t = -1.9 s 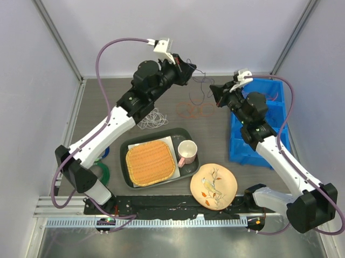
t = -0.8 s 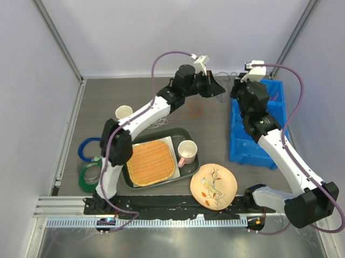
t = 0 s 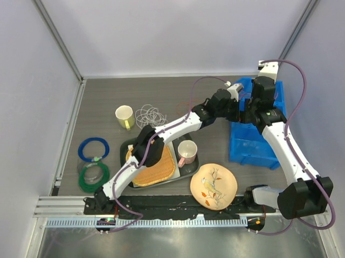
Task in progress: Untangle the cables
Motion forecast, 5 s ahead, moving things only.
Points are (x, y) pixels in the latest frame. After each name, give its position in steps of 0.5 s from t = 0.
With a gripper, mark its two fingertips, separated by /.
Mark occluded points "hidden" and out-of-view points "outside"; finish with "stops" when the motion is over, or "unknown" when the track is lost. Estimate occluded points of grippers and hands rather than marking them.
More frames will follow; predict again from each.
dark purple cable: (248, 116) (250, 117) (252, 119) stops
orange cable: (196, 110) (196, 110) (196, 110) (196, 110) (196, 110) (194, 110) (195, 106) (219, 69) (268, 74) (260, 91) (258, 96)
robot's left gripper: (243, 118)/(257, 120) (207, 110)/(223, 116) (151, 115)/(169, 114) (145, 118)/(163, 117) stops
robot's right gripper: (266, 88)/(266, 88) (276, 94)/(276, 94) (271, 101)/(271, 102) (257, 106)/(273, 112) (194, 98)/(209, 94) (195, 112)/(208, 110) (201, 111)/(201, 111) (227, 64)/(227, 64) (268, 69)/(268, 69) (259, 81)/(263, 83) (237, 81)/(252, 84)

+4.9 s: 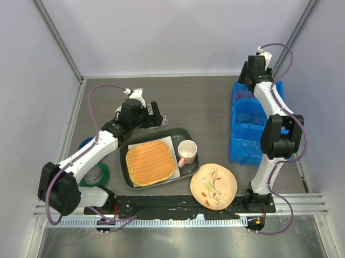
white cable: (152, 118) (152, 118) (155, 118) (164, 101) (176, 93) (175, 95) (173, 93) (171, 95) (172, 96) (180, 98) (195, 100)
white cable: (152, 118) (152, 118) (155, 118) (164, 104) (176, 97) (175, 101) (172, 100) (171, 102) (172, 103) (172, 109) (172, 118)
white cable: (152, 118) (152, 118) (155, 118) (164, 105) (176, 99) (175, 107) (173, 106) (172, 108) (172, 109) (172, 113) (171, 120)
robot's left gripper: (144, 119)/(162, 117) (148, 116)/(166, 114) (152, 117)/(155, 117) (162, 94)/(162, 94) (175, 81)/(175, 80) (176, 80)/(176, 80) (171, 77)/(171, 77) (170, 80)/(171, 80) (171, 82)/(171, 82) (173, 85)/(174, 85) (165, 91)/(179, 94)
robot's right gripper: (244, 80)/(258, 84) (209, 87)/(224, 80) (211, 85)/(227, 77) (201, 104)/(211, 88) (188, 103)/(197, 91) (181, 100)/(185, 96) (187, 93)/(187, 93) (184, 94)/(194, 84) (189, 88)/(203, 82) (179, 92)/(190, 85) (203, 82)/(204, 82)

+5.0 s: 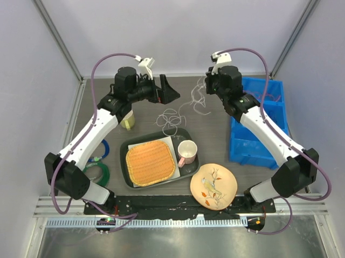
white cable: (196, 101) (204, 103) (209, 103) (210, 103) (209, 104) (207, 97) (197, 85) (204, 93) (240, 108) (255, 92) (270, 86)
white cable: (172, 119) (177, 120) (188, 119) (193, 119) (196, 117) (193, 115) (174, 107) (172, 110) (168, 112) stops
white cable: (171, 120) (176, 120) (187, 120) (192, 120) (195, 118) (193, 117) (177, 112) (175, 113) (171, 114) (167, 114) (168, 114)
robot's left gripper: (165, 92)/(179, 94) (174, 106)/(186, 110) (188, 109)/(198, 115) (201, 115)/(209, 122) (213, 104)/(218, 109) (194, 99)/(195, 99) (154, 88)/(155, 88) (146, 93)/(146, 93) (136, 96)/(136, 96) (138, 100)/(153, 95) (150, 102)/(165, 101)
robot's right gripper: (206, 80)/(207, 80) (223, 76)/(223, 76) (228, 73)/(228, 73) (222, 76)/(222, 76) (215, 78)/(216, 78) (236, 72)/(236, 72) (264, 72)/(265, 72) (277, 74)/(277, 74) (320, 89)/(320, 89) (270, 72)/(270, 72) (279, 57)/(280, 57)

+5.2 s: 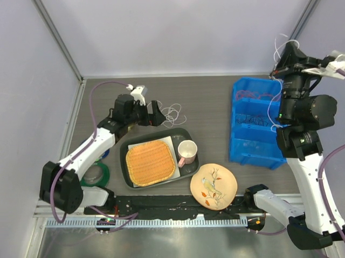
white cable: (277, 84) (271, 71) (256, 83) (274, 95) (283, 109) (266, 127) (256, 141) (258, 145) stops
white cable: (168, 114) (168, 114) (168, 114) (168, 114) (168, 114) (168, 114) (168, 114) (168, 114) (167, 115) (166, 116) (171, 102)
robot's left gripper: (149, 116)/(165, 117) (144, 112)/(161, 114) (143, 112)/(159, 114) (142, 112)/(159, 114) (143, 112)/(159, 114) (143, 113)/(160, 115) (146, 116)/(163, 118) (149, 118)/(166, 118) (160, 106)/(176, 107) (164, 107)/(176, 111) (170, 105)/(170, 105)
robot's right gripper: (289, 41)/(289, 41) (307, 11)/(308, 11) (301, 18)/(301, 18) (321, 46)/(322, 46) (325, 64)/(325, 65) (296, 103)/(296, 103) (273, 132)/(273, 132) (258, 133)/(271, 144) (244, 125)/(262, 133) (238, 125)/(255, 130) (236, 125)/(254, 130)

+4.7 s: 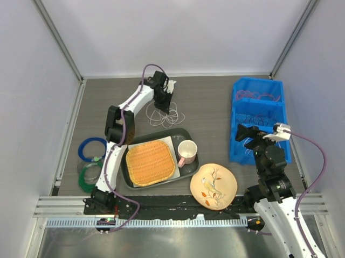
white cable: (165, 116) (176, 90) (184, 92) (187, 94) (185, 96) (187, 105) (201, 92) (204, 74) (205, 69) (228, 50) (250, 76)
white cable: (165, 116) (172, 104) (183, 108) (188, 109) (185, 110) (177, 116) (187, 122) (196, 118) (197, 117) (189, 121) (165, 119)
robot's left gripper: (169, 113)/(169, 113) (173, 74)/(173, 74) (180, 75)/(181, 75) (179, 79)/(179, 79) (179, 80)/(179, 80) (166, 79)/(171, 80) (157, 102)/(173, 104) (179, 111)/(189, 119) (198, 104)/(208, 111) (191, 110)/(191, 110) (156, 104)/(156, 104)
robot's right gripper: (239, 125)/(257, 130) (221, 123)/(237, 124) (190, 120)/(201, 112) (189, 120)/(202, 108) (187, 127)/(199, 115) (197, 99)/(197, 99) (214, 59)/(214, 59) (217, 40)/(218, 40) (213, 45)/(213, 45) (236, 35)/(237, 35) (270, 61)/(271, 61)

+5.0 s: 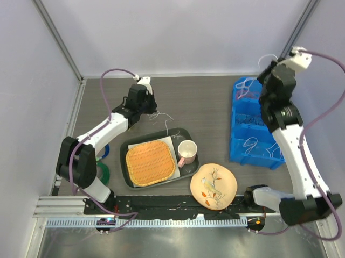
white cable: (252, 80) (257, 121) (257, 145) (259, 148) (262, 148) stops
white cable: (163, 119) (161, 118) (161, 118) (165, 117) (172, 110) (176, 114) (176, 118) (207, 94) (232, 90) (255, 93) (278, 96)
robot's left gripper: (156, 105)/(156, 105) (156, 105)/(157, 105) (158, 106)/(158, 106) (165, 109)/(165, 109) (175, 97)/(175, 98) (178, 102)/(178, 102) (180, 106)/(180, 106) (166, 116)/(178, 121) (157, 121)/(171, 124) (154, 122)/(169, 124) (154, 122)/(169, 124)
robot's right gripper: (272, 66)/(272, 66) (273, 116)/(274, 116) (271, 140)/(273, 142) (244, 122)/(260, 130) (188, 137)/(196, 122) (174, 121)/(181, 104) (174, 106)/(174, 106) (209, 75)/(209, 75) (267, 72)/(267, 72) (280, 95)/(280, 95) (300, 80)/(300, 81)

